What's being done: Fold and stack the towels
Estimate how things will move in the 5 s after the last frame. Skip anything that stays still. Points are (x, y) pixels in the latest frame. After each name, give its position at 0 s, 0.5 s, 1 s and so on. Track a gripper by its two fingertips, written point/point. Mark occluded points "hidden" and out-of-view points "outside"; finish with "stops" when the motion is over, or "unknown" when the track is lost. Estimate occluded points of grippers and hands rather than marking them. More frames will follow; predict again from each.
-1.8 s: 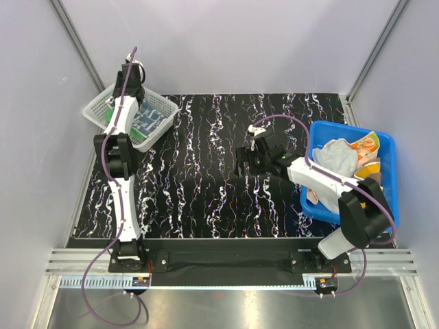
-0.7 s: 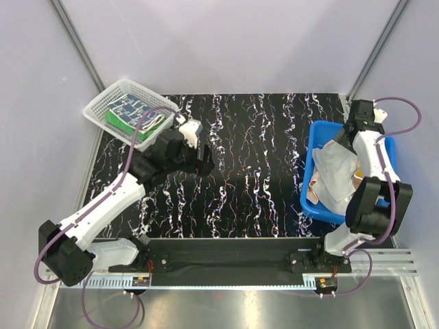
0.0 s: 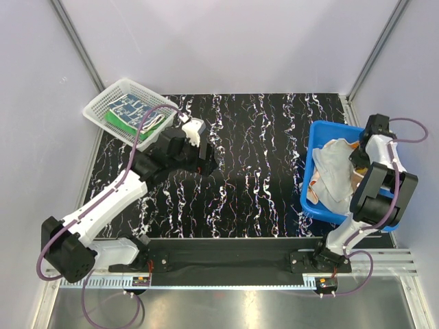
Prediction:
brown and yellow bear towel: (363, 173) (327, 114) (248, 149) (223, 173) stops
orange patterned towel: (348, 158) (332, 157) (326, 156) (325, 156) (323, 155) (324, 154) (324, 155) (321, 152) (331, 157) (336, 160) (342, 160)
light grey towel: (335, 175) (330, 185) (329, 188) (329, 188) (329, 188) (329, 188) (330, 188) (329, 187) (343, 188) (351, 189) (353, 189)
robot's left gripper: (196, 157)/(217, 165) (191, 151)/(212, 159) (168, 153)/(191, 155) (176, 176)/(198, 177) (181, 180)/(201, 181) (179, 178)/(200, 178) (181, 176)/(202, 177) (182, 176)/(203, 177) (180, 176)/(201, 175) (177, 172)/(197, 171) (198, 129)/(216, 132)
robot's right gripper: (357, 168)/(357, 168) (347, 72)/(347, 72) (247, 125)/(247, 125) (304, 133)/(319, 141) (320, 166)/(329, 175) (348, 176)/(348, 176) (335, 149)/(346, 166) (322, 167)/(326, 176) (352, 173)/(352, 173) (343, 135)/(353, 146) (277, 142)/(287, 148)

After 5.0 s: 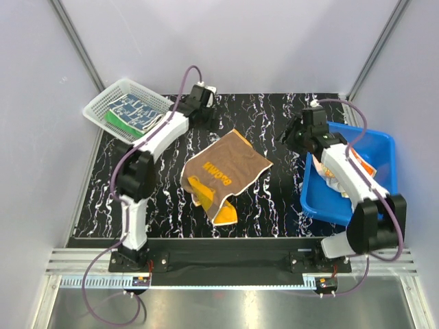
brown and yellow bear towel: (223, 175) (221, 177) (219, 180) (218, 183) (216, 185) (216, 185) (216, 185) (216, 185) (216, 186) (221, 173) (228, 151)
robot's left gripper: (198, 127)/(216, 130) (198, 148)/(212, 152) (199, 176)/(203, 176) (181, 149)/(192, 147) (188, 149)/(197, 149) (187, 147)/(198, 147) (192, 144)/(199, 144) (198, 144)/(198, 144) (194, 149)/(194, 149) (196, 158)/(196, 158) (197, 117)/(197, 117)
robot's right gripper: (278, 140)/(288, 146) (265, 160)/(275, 166) (263, 162)/(272, 166) (249, 150)/(256, 152) (249, 150)/(253, 151) (252, 151)/(252, 151) (252, 151)/(252, 151) (252, 150)/(252, 150) (252, 150)/(252, 150) (252, 158)/(252, 158) (264, 122)/(264, 122)

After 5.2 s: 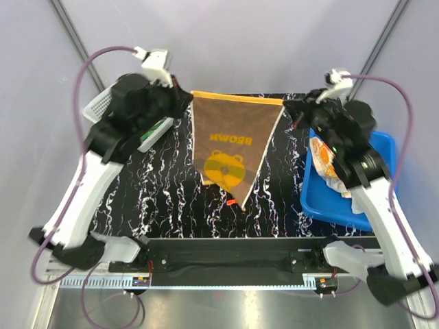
brown and yellow bear towel: (232, 141) (248, 153) (247, 160) (240, 158) (244, 161) (245, 161) (241, 166) (232, 183) stops
robot's left gripper: (192, 95)/(192, 95) (200, 119)/(200, 119) (200, 98)/(200, 98) (199, 90)/(199, 90) (208, 101)/(209, 101) (212, 163)/(215, 163) (201, 186)/(204, 185) (196, 173)/(206, 171) (212, 159)/(221, 159) (216, 156)/(223, 156) (220, 157)/(220, 157)
robot's right gripper: (285, 101)/(285, 101) (306, 122)/(306, 122) (290, 96)/(290, 96) (270, 94)/(270, 94) (266, 104)/(266, 104) (275, 116)/(275, 116) (257, 145)/(257, 145) (258, 181)/(258, 181) stops

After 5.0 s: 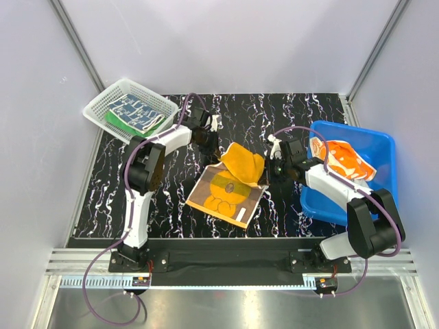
brown and yellow bear towel: (230, 185) (232, 182) (235, 176) (232, 179) (230, 182) (228, 186) (227, 187) (228, 185) (229, 181) (230, 177) (230, 177)
robot's left gripper: (220, 157)/(220, 157) (223, 147)/(223, 147) (224, 117)/(224, 117) (223, 106)/(223, 106) (206, 144)/(206, 144) (196, 176)/(196, 176) (187, 196)/(194, 195) (186, 192)/(195, 192) (186, 189)/(195, 187) (199, 193)/(206, 192) (198, 198)/(204, 197)
robot's right gripper: (259, 183)/(259, 183) (259, 172)/(259, 172) (264, 134)/(264, 134) (268, 126)/(268, 126) (267, 164)/(267, 164) (257, 193)/(257, 193) (253, 208)/(259, 207) (253, 195)/(256, 195) (255, 166)/(259, 166) (260, 183)/(265, 184) (262, 195)/(266, 195)

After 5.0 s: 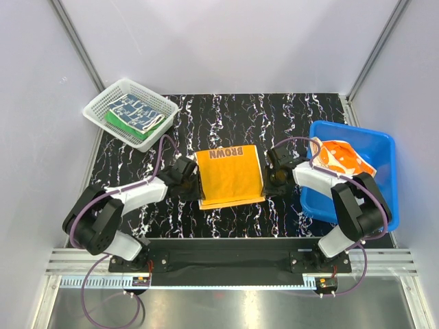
robot's left gripper: (198, 198)/(204, 197) (198, 199)/(203, 199) (198, 201)/(203, 200) (200, 201)/(203, 200) (198, 199)/(205, 198) (201, 201)/(205, 200) (204, 200)/(204, 200) (205, 195)/(205, 195) (204, 192)/(204, 192) (200, 205)/(200, 205) (201, 209)/(202, 209)
robot's right gripper: (262, 195)/(266, 195) (263, 194)/(264, 194) (263, 195)/(263, 195) (263, 196)/(264, 196) (263, 196)/(264, 196) (262, 196)/(265, 196) (263, 195)/(263, 195) (263, 191)/(263, 191) (262, 185)/(262, 185) (263, 201)/(263, 201) (263, 201)/(264, 201)

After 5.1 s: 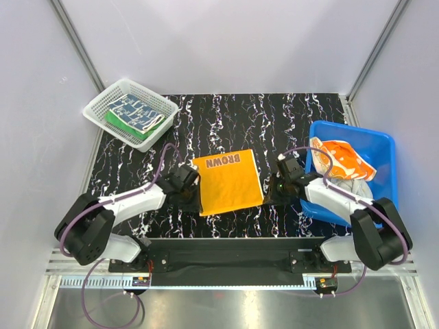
robot's left gripper: (198, 210)/(202, 210) (195, 171)/(202, 171) (193, 154)/(200, 155) (198, 156)/(204, 157) (197, 160)/(202, 161) (195, 148)/(202, 151) (192, 155)/(199, 158) (193, 155)/(200, 159) (196, 157)/(196, 157) (196, 153)/(196, 153) (196, 153)/(196, 153)
robot's right gripper: (264, 202)/(268, 203) (260, 190)/(262, 191) (254, 205)/(257, 205) (248, 156)/(248, 156) (253, 160)/(253, 160) (247, 158)/(250, 157) (249, 152)/(254, 150) (255, 156)/(257, 155) (255, 155)/(255, 155) (257, 149)/(257, 149) (262, 151)/(262, 151)

